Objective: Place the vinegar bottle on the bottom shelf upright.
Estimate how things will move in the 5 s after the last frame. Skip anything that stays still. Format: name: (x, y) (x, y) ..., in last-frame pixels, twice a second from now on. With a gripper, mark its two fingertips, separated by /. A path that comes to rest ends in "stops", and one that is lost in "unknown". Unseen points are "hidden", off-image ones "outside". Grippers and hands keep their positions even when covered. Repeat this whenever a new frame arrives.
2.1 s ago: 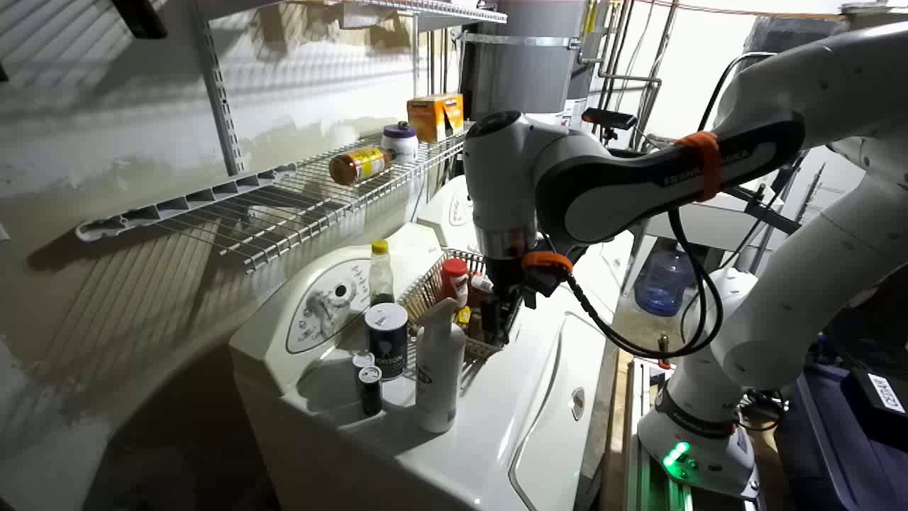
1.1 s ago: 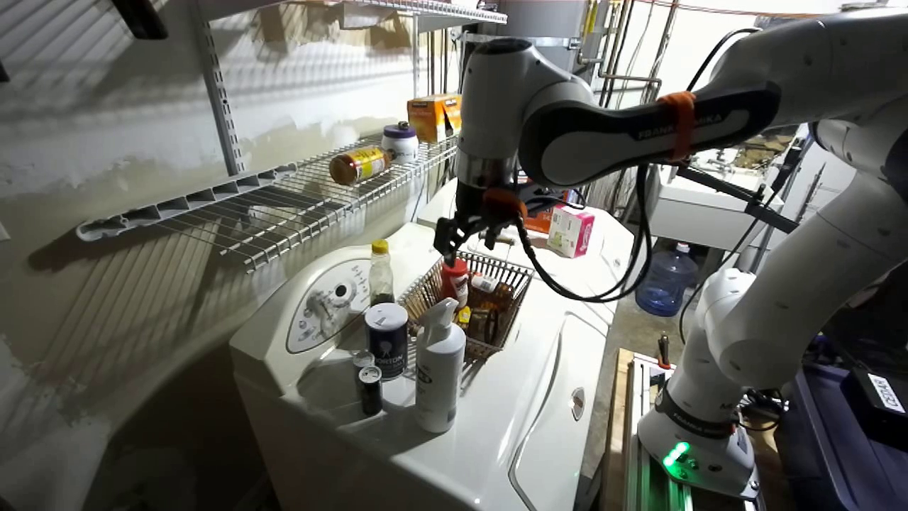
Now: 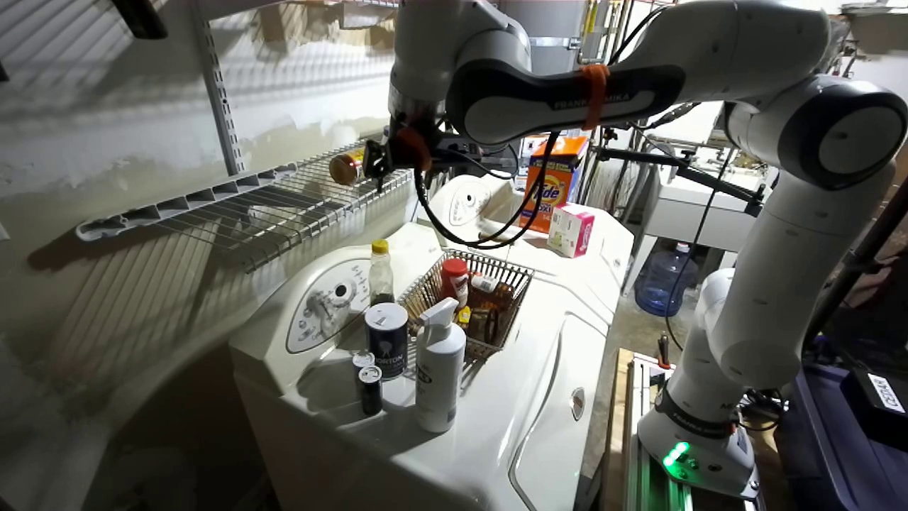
gripper: (425, 185)/(380, 188) (430, 163)/(388, 160) (434, 148)/(396, 142) (422, 151)/(386, 138) (410, 148)/(379, 129) (408, 148)/(381, 127) (413, 157)/(388, 137) (412, 165)/(387, 145) (408, 171)/(384, 151) stops

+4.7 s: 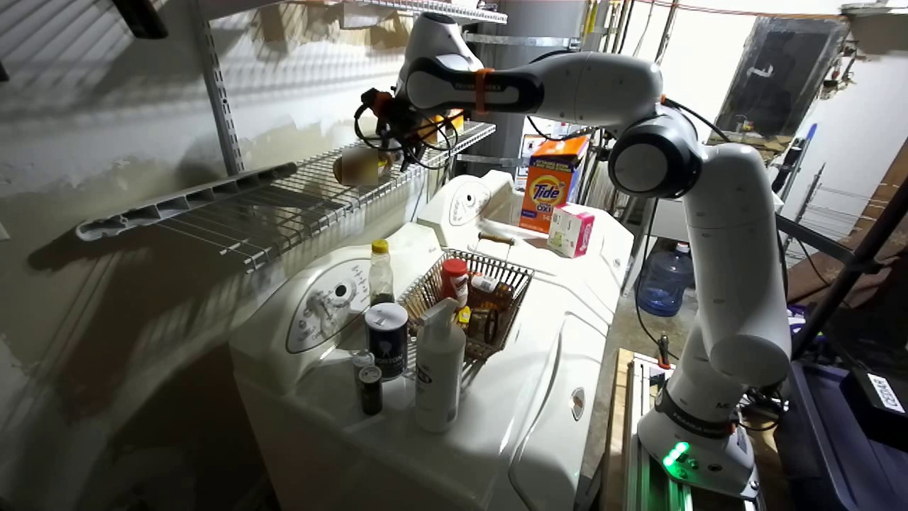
vinegar bottle with yellow label: (366, 165) (363, 166) (360, 167) (357, 167) (345, 160) (337, 155) (339, 163) stops
gripper: (403, 170)/(384, 154) (399, 171)/(385, 158) (397, 170)/(387, 160) (389, 167)/(379, 157) (379, 148)/(369, 137) (366, 128)/(354, 117) (348, 106)/(335, 92) (365, 115)/(345, 95) (385, 133)/(357, 109) (388, 150)/(361, 129) (386, 163)/(359, 144)

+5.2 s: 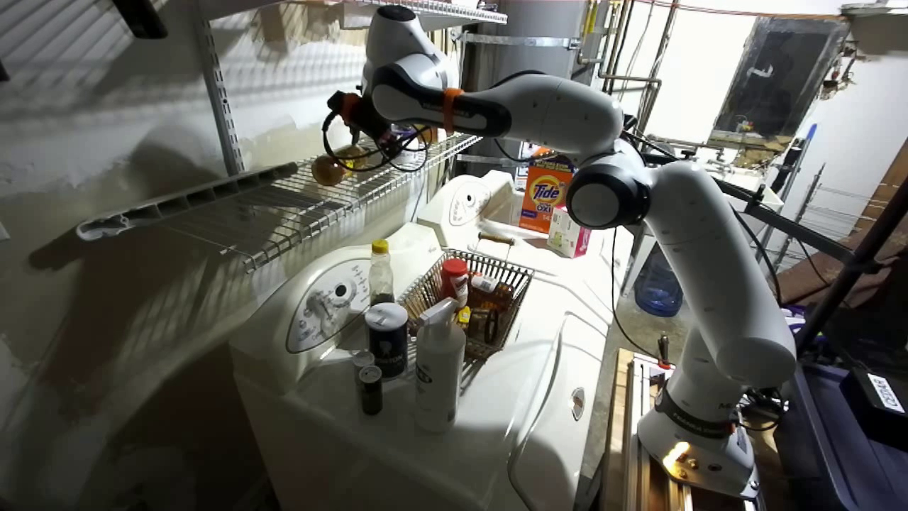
vinegar bottle with yellow label: (342, 165) (343, 165) (343, 165) (343, 165) (343, 165) (343, 164) (336, 158) (330, 152) (323, 147) (315, 145) (307, 143)
gripper: (384, 163)/(357, 143) (379, 162)/(352, 141) (373, 159)/(358, 147) (370, 156)/(361, 149) (375, 159)/(357, 144) (371, 157)/(362, 149) (366, 141)/(356, 133) (358, 119)/(347, 111) (346, 111)/(333, 103) (332, 102)/(318, 95) (317, 95)/(303, 90)

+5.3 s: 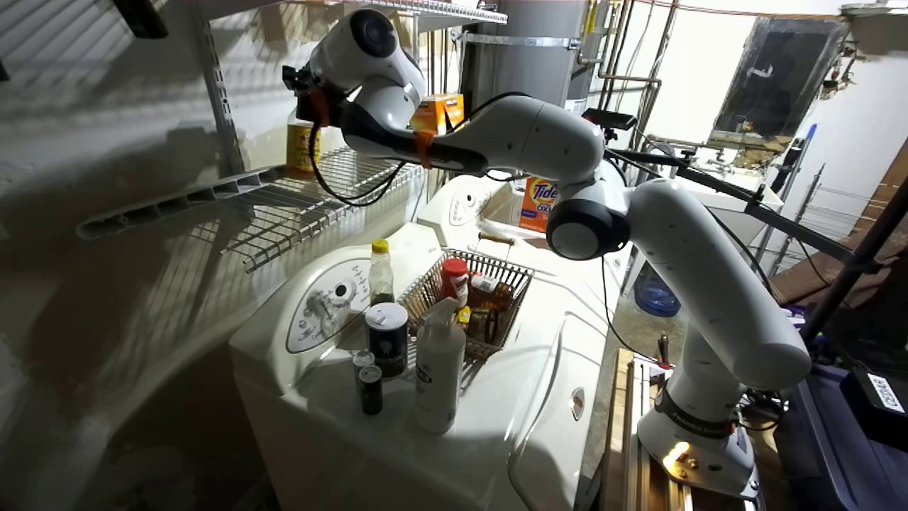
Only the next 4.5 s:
gripper: (311, 94)/(296, 90) (301, 92)/(287, 90) (303, 92)/(288, 90) (308, 91)/(290, 90) (327, 80)/(289, 76) (349, 77)/(310, 71) (378, 78)/(340, 72) (411, 92)/(376, 82) (438, 99)/(404, 89) (448, 111)/(415, 103)

